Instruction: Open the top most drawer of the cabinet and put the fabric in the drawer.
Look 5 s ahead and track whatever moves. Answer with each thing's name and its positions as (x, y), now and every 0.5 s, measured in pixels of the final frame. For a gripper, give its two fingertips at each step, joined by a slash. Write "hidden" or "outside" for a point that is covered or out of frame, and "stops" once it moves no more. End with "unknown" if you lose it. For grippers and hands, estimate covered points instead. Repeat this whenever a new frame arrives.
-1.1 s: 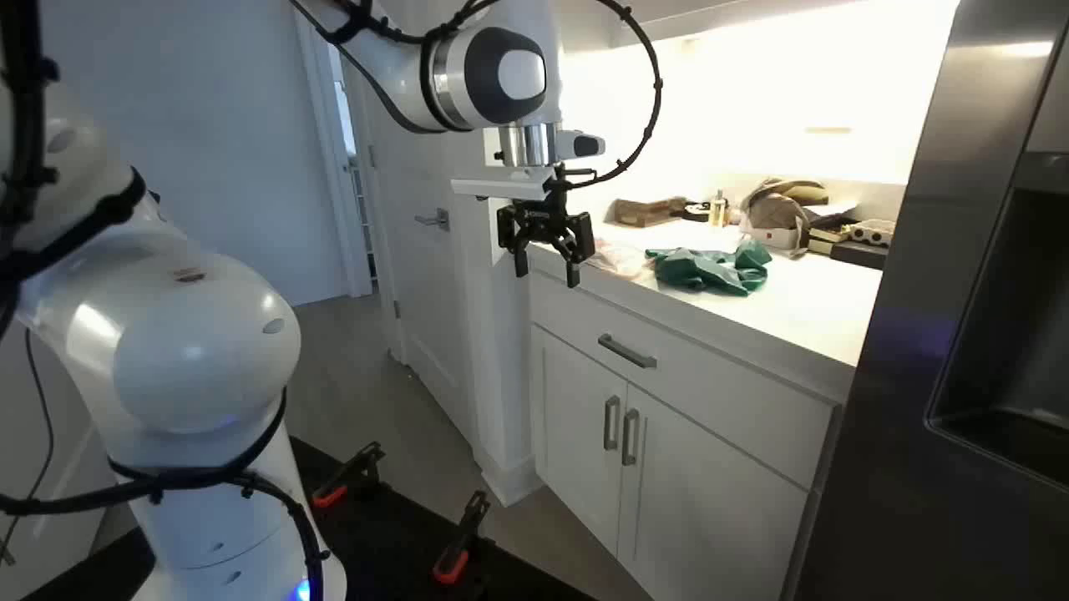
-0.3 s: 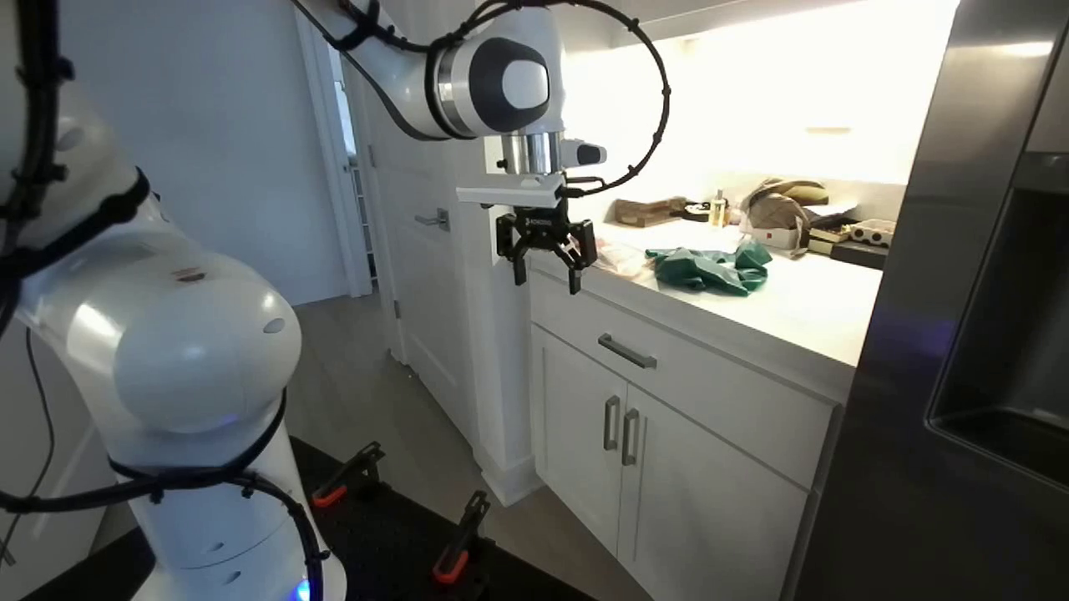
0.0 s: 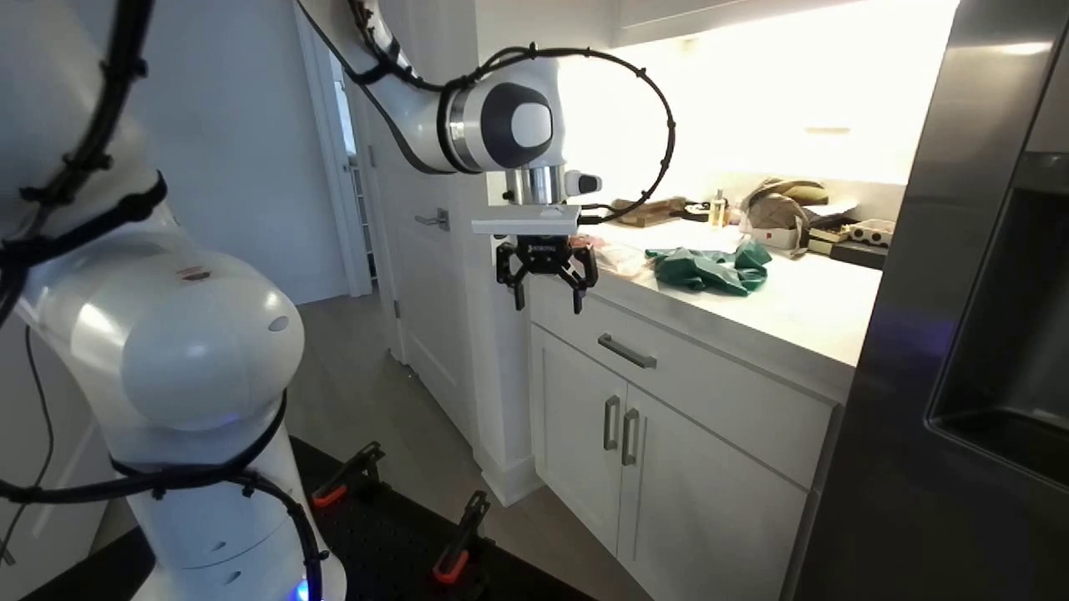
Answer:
gripper: (577, 310)/(524, 308) (582, 322)/(534, 341) (589, 312)/(551, 345) (577, 328)/(544, 363) (582, 341)/(554, 379) (594, 354)/(571, 393) (615, 362)/(592, 399) (609, 354)/(590, 389) (605, 346)/(590, 382) (639, 355)/(624, 392) (662, 356)/(645, 392)

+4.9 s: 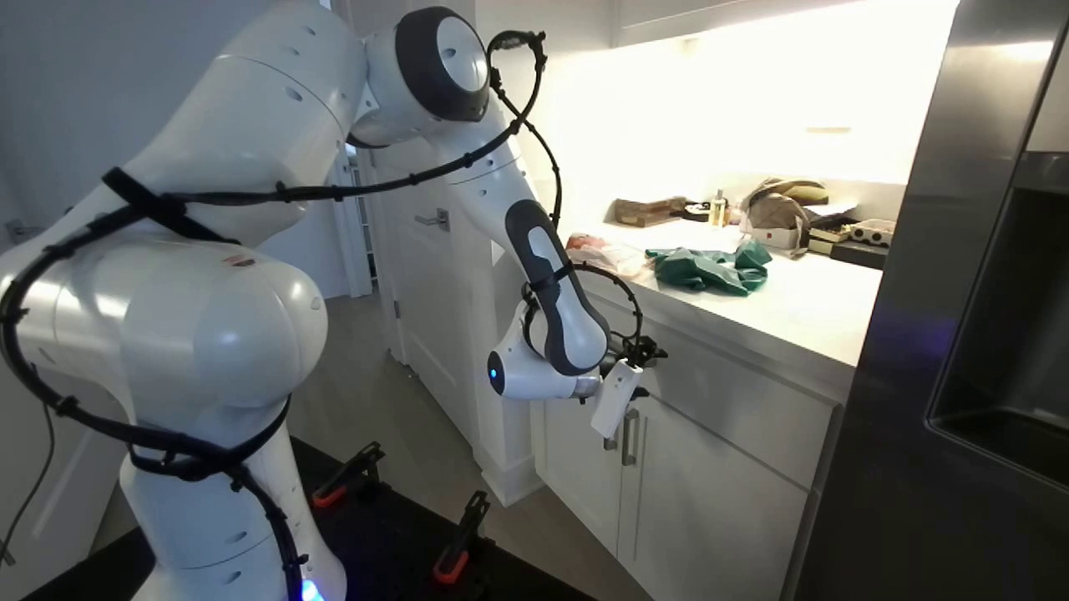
gripper: (661, 357)/(645, 393) (660, 354)/(644, 388) (645, 350)/(629, 383) (635, 350)/(621, 382) (637, 355)/(631, 369) (636, 356)/(632, 364) (635, 357)/(632, 363) (631, 359)/(628, 364) stops

